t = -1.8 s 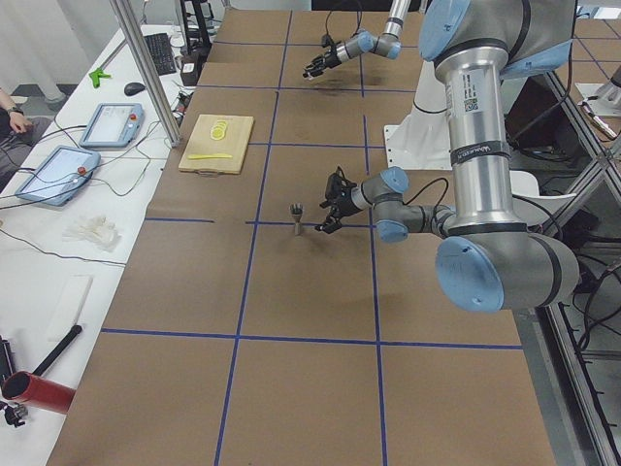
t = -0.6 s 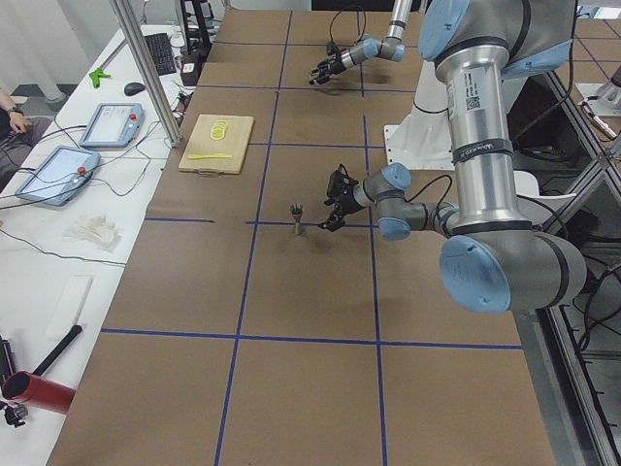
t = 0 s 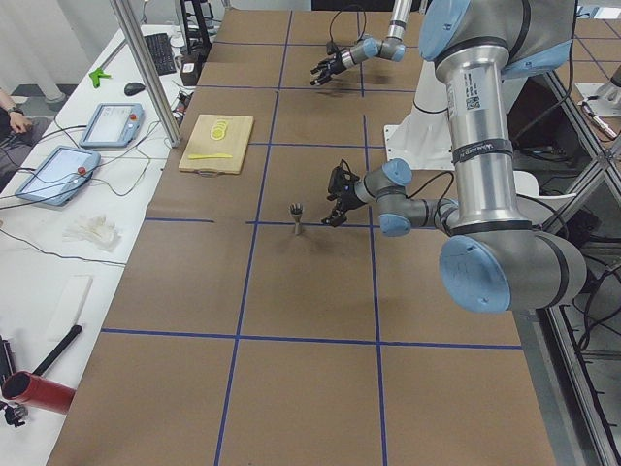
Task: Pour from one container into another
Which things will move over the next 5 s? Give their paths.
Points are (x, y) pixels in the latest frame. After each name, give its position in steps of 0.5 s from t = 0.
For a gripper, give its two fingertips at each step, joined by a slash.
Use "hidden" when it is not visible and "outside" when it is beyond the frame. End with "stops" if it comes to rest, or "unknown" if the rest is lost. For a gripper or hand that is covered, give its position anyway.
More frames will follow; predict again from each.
robot's left gripper: (323, 222)/(329, 201) (326, 219)/(331, 198) (326, 219)/(332, 198) (332, 215)/(337, 193) (348, 208)/(354, 186) (364, 202)/(368, 181) (355, 197)/(361, 176) (310, 184)/(322, 167) (265, 207)/(282, 187) (241, 265)/(258, 241) (255, 312)/(269, 283)
robot's right gripper: (310, 85)/(310, 75) (311, 84)/(311, 74) (318, 80)/(317, 70) (329, 76)/(327, 66) (347, 70)/(344, 62) (351, 53)/(350, 45) (332, 34)/(331, 23) (316, 20)/(312, 8) (307, 11)/(303, 2) (305, 9)/(302, 2) (296, 13)/(294, 6)

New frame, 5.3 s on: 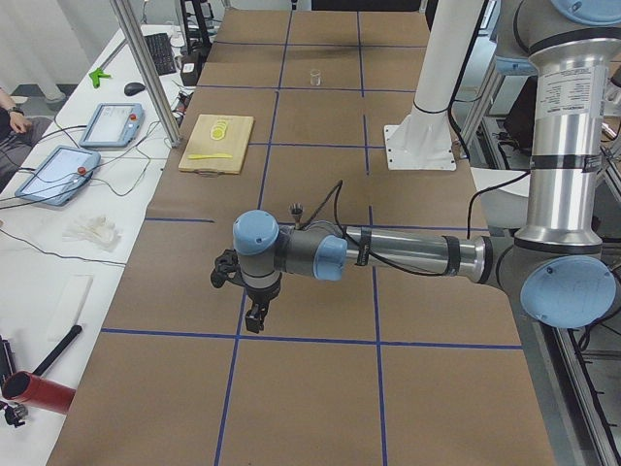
robot's left gripper: (261, 329)/(274, 297) (264, 343)/(276, 309) (273, 345)/(280, 310) (274, 340)/(280, 305) (273, 340)/(279, 305) (273, 340)/(279, 304) (272, 339)/(279, 304) (271, 337)/(278, 302) (269, 331)/(277, 297) (269, 329)/(279, 295) (273, 333)/(283, 299)

